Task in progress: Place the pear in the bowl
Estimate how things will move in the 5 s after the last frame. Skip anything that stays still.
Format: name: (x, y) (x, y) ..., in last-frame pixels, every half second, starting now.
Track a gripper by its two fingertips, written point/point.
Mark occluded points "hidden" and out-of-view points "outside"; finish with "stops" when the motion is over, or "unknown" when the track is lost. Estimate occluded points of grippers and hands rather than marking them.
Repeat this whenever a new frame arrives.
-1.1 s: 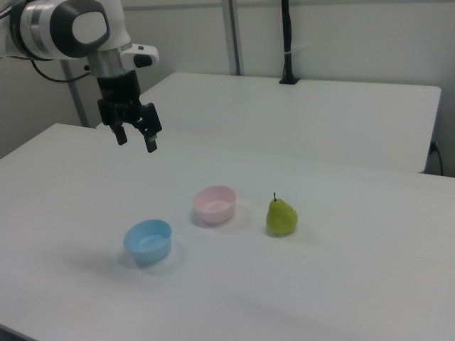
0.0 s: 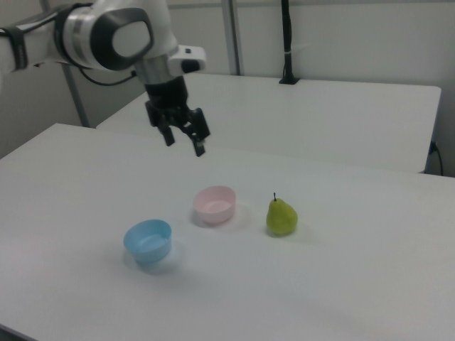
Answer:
green pear: (282, 217) (282, 217) (282, 217) (284, 217) (286, 216) (288, 209) (278, 196) (251, 191) (225, 186) (213, 188) (211, 194)
gripper: (199, 154)/(172, 145) (248, 171)/(221, 161) (273, 193)/(247, 182) (291, 215)/(264, 205) (291, 224)/(272, 217) (295, 216)/(277, 210) (283, 196)/(265, 190) (231, 180)/(214, 176) (216, 183)/(199, 179) (220, 197)/(204, 193) (222, 195)/(197, 189)

